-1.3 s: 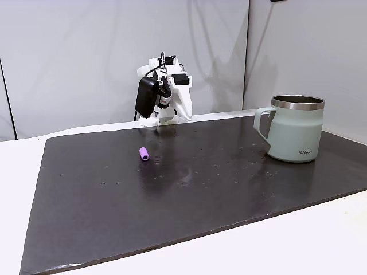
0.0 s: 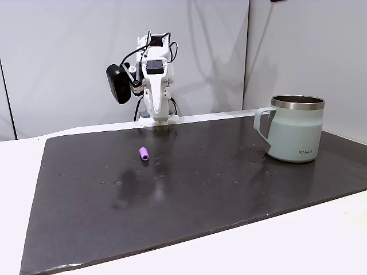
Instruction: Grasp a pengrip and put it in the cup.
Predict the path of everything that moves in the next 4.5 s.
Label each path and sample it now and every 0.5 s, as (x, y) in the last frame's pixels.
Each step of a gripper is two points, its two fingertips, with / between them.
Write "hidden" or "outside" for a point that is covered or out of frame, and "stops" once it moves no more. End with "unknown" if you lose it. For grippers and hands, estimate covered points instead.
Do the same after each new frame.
purple pen grip: (144, 154) (144, 154) (144, 154) (144, 154) (144, 154) (152, 139) (163, 122) (174, 104) (228, 80) (277, 73)
white robot gripper: (157, 112)/(157, 114) (135, 120)/(134, 121) (130, 120)/(131, 122) (133, 132)/(145, 132) (138, 144)/(154, 144) (148, 134)/(162, 135) (159, 120)/(170, 120) (170, 105)/(178, 104) (225, 81)/(232, 79) (274, 76)/(281, 72)

